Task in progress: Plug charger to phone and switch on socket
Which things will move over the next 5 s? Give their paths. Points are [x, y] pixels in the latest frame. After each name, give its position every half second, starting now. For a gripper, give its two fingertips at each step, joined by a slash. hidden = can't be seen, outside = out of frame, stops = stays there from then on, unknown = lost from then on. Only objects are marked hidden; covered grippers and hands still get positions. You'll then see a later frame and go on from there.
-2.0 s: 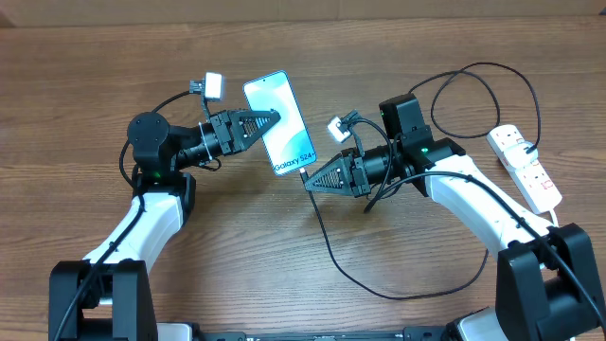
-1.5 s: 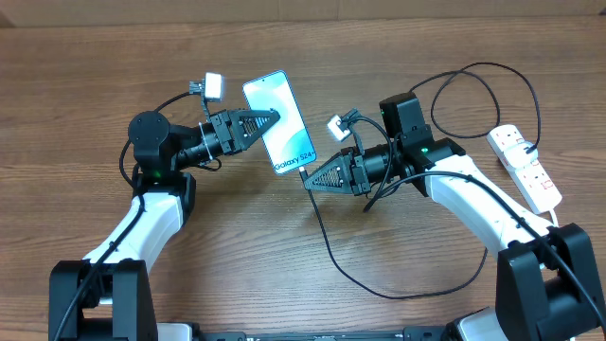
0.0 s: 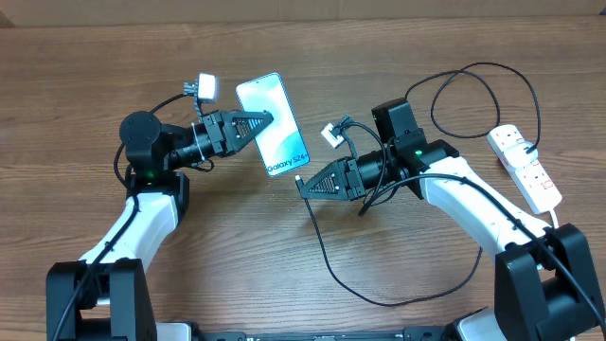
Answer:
robot's left gripper: [271, 120]/[271, 120] [277, 121]/[277, 121] [278, 123]/[278, 123] [278, 125]/[278, 125] [271, 122]/[271, 122] [271, 123]/[271, 122] [271, 122]/[271, 122] [271, 122]/[271, 122] [274, 122]/[274, 122] [274, 122]/[274, 122] [282, 127]/[282, 127]

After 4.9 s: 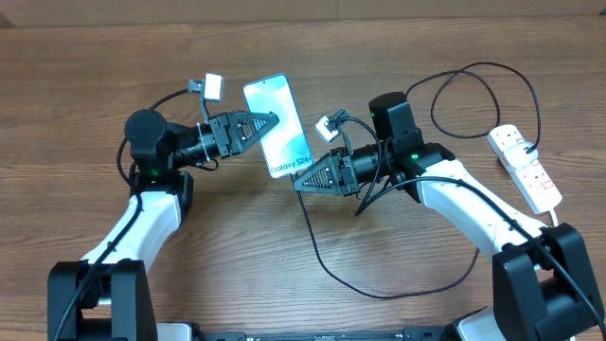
Galaxy S24+ smartphone: [278, 126] [288, 143] [275, 152] [276, 152] [278, 151] [279, 151] [280, 150] [281, 150] [291, 163] [301, 176] [312, 189]
black charger cable plug: [294, 178] [298, 194] [295, 196] [298, 195] [300, 194] [300, 193] [301, 194] [302, 194] [307, 207] [313, 221] [318, 234]
robot's left gripper: [278, 122]/[278, 122] [286, 137]/[286, 137] [272, 148]/[272, 148] [274, 148]/[274, 148] [275, 146]/[275, 146] [275, 144]/[275, 144] [277, 145]/[277, 145] [280, 147]/[280, 147] [285, 152]/[285, 152] [289, 168]/[289, 168] [310, 185]/[310, 185]
robot's right gripper: [296, 184]/[296, 184] [297, 192]/[300, 187] [313, 202]/[338, 196] [295, 216]/[317, 201] [303, 202]/[313, 195] [301, 205]/[309, 200] [301, 199]/[302, 198] [303, 199]/[303, 199] [305, 203]/[305, 203] [293, 205]/[313, 192] [331, 202]/[370, 181]

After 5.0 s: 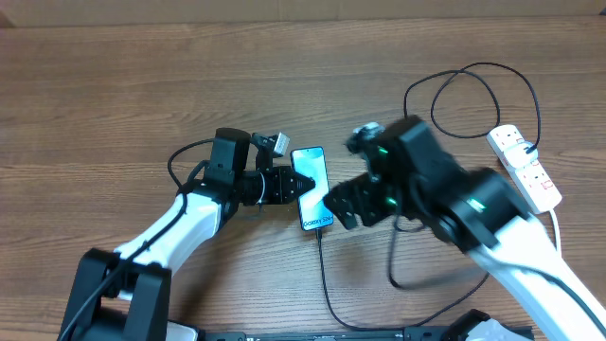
Galaxy S24+ smartphone: [312, 189] [293, 199] [292, 202] [296, 199] [298, 206] [297, 204] [296, 201] [294, 199] [300, 193] stops
black charger cable plug: [318, 234] [301, 241] [298, 244] [297, 243] [297, 248] [297, 247] [297, 244] [297, 242] [301, 235] stops
robot's left gripper: [310, 185]/[310, 185] [292, 197]/[293, 196] [285, 193]/[286, 193] [293, 196]/[294, 196] [294, 203]/[299, 201] [290, 203]/[298, 200] [283, 199]/[295, 195] [283, 198]/[297, 197] [278, 181]/[296, 181] [251, 188]/[278, 187] [163, 161]/[224, 162]
robot's right gripper: [331, 202]/[370, 181] [349, 219]/[394, 193] [351, 217]/[397, 191] [354, 218]/[400, 193] [354, 218]/[401, 193] [354, 215]/[401, 190] [354, 213]/[400, 188] [346, 208]/[393, 185] [357, 186]/[410, 179] [375, 166]/[388, 165] [503, 162]/[503, 162]

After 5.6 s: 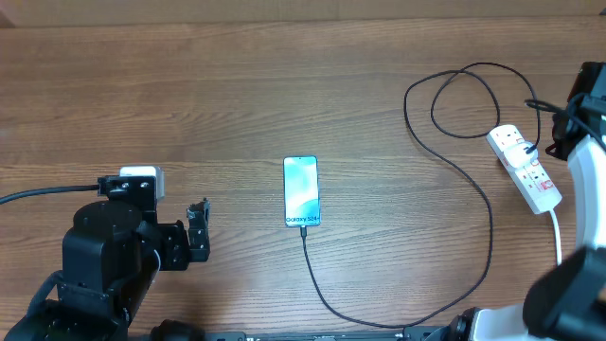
robot's left gripper: [139, 207]/[203, 206] [139, 208]/[203, 207] [138, 208]/[203, 208] [136, 211]/[201, 210] [136, 211]/[201, 210] [136, 211]/[201, 210] [136, 211]/[201, 210] [136, 211]/[201, 210] [136, 211]/[201, 210] [122, 225]/[189, 222] [96, 252]/[166, 245]
robot's right gripper: [590, 142]/[590, 142] [568, 156]/[568, 156] [566, 153]/[566, 153] [552, 152]/[552, 152] [541, 161]/[541, 161] [538, 162]/[538, 162] [538, 162]/[538, 162] [536, 162]/[536, 162] [536, 162]/[536, 162] [535, 164]/[535, 164] [529, 169]/[529, 169]

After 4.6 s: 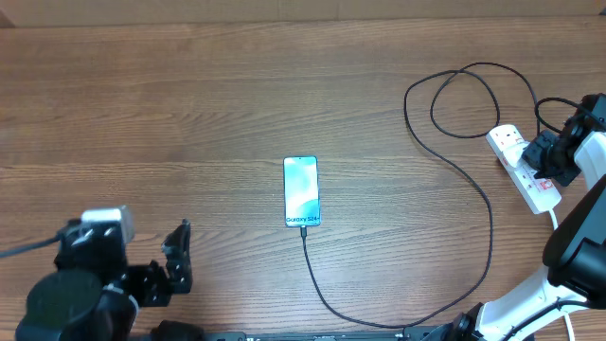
robot's left gripper: [114, 230]/[182, 226] [94, 258]/[165, 251] [83, 318]/[153, 302] outside/[145, 339] outside outside stops
robot's right gripper: [534, 165]/[534, 165] [528, 171]/[528, 171] [530, 140]/[530, 140] [534, 110]/[536, 111] [539, 178]/[547, 181] [502, 195]/[558, 216] [491, 177]/[545, 195] [460, 173]/[508, 172] [459, 184]/[503, 191] stops

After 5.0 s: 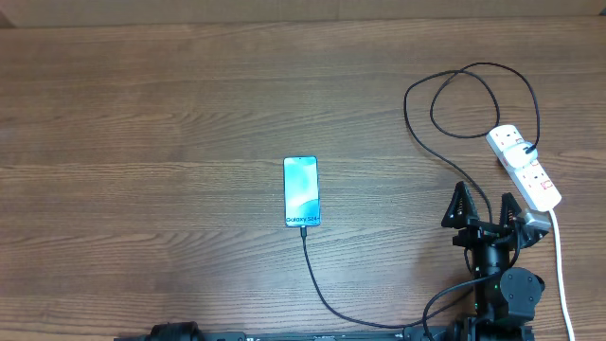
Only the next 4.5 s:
robot's left gripper: outside outside/[152, 323] [134, 228]/[186, 216] [155, 200]/[203, 195] stops

